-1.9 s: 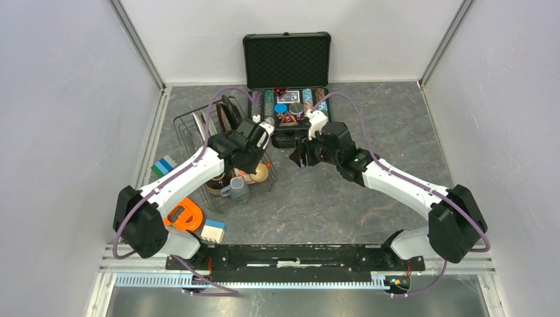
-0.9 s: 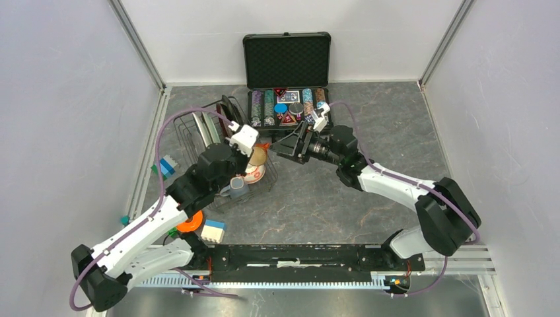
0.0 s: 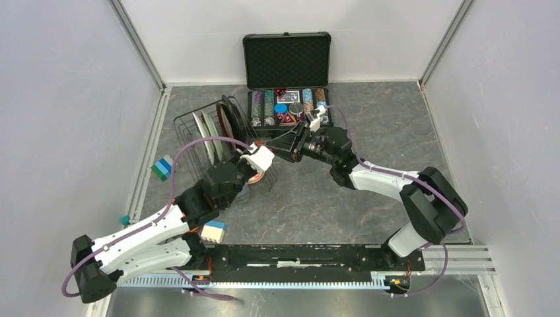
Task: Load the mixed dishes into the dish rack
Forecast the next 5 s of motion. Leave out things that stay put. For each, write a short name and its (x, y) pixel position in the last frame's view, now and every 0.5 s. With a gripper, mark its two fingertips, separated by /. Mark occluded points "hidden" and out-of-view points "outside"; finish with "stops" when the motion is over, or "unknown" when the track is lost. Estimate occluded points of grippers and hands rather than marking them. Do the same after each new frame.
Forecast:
orange mug: (258, 147) (258, 147) (256, 147) (262, 145) (266, 165) (268, 173) (267, 175) (268, 174) (266, 167) (251, 159) (222, 151)
robot's left gripper: (251, 148)/(251, 148) (252, 147)/(252, 147) (247, 143)/(258, 153) (229, 134)/(253, 148) (250, 150)/(260, 163) (256, 160)/(262, 173) (259, 160)/(263, 172) (263, 167)/(265, 174) (262, 161)/(264, 166) (240, 153)/(246, 156) (191, 139)/(202, 140)
robot's right gripper: (266, 144)/(269, 149) (265, 146)/(267, 150) (267, 148)/(267, 148) (272, 145)/(272, 145) (275, 161)/(275, 161) (276, 165)/(276, 165) (275, 166)/(275, 166) (276, 165)/(276, 165) (271, 156)/(270, 140) (275, 147)/(285, 134) (250, 159)/(261, 147)

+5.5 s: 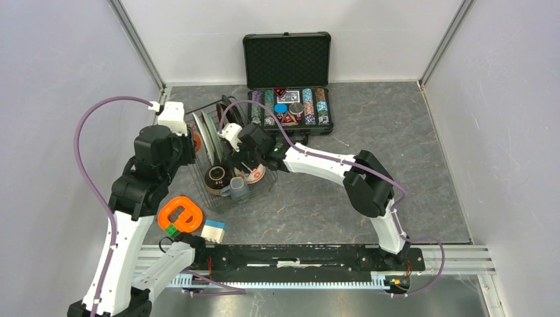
orange mug: (193, 142) (194, 142) (199, 141) (229, 148) (248, 155) (250, 159) (247, 161) hidden hidden (245, 163) (247, 161)
white bowl with orange pattern: (250, 170) (251, 173) (256, 183) stops
robot's left gripper: (182, 141)/(193, 141) (183, 141)/(194, 142) (191, 141)/(201, 143) (220, 145)/(228, 149) (242, 151)/(249, 155) (240, 155)/(247, 159) (241, 155)/(248, 159) (239, 156)/(247, 159) (237, 157)/(245, 158) (233, 159)/(242, 158) (240, 156)/(248, 155)
robot's right gripper: (241, 166)/(251, 151) (246, 170)/(253, 159) (251, 180)/(257, 170) (257, 181)/(269, 164) (273, 162)/(290, 149) (277, 161)/(294, 148) (277, 162)/(293, 149) (276, 164)/(292, 151) stops

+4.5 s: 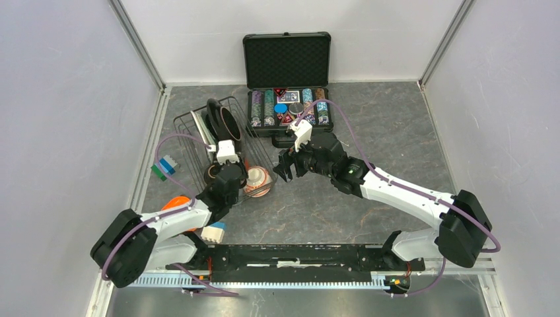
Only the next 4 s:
robot's left gripper: (233, 159)/(242, 158) (240, 156)/(248, 155) (241, 158)/(253, 159) (240, 159)/(260, 163) (234, 144)/(258, 149) (207, 130)/(233, 129) (224, 125)/(247, 125) (227, 124)/(251, 125) (215, 118)/(240, 117)
robot's right gripper: (274, 168)/(290, 154) (274, 168)/(290, 155) (274, 169)/(290, 155) (273, 171)/(288, 158) (269, 173)/(281, 161) (259, 168)/(271, 156) (259, 169)/(272, 156) (261, 168)/(273, 155) (272, 157)/(291, 143)

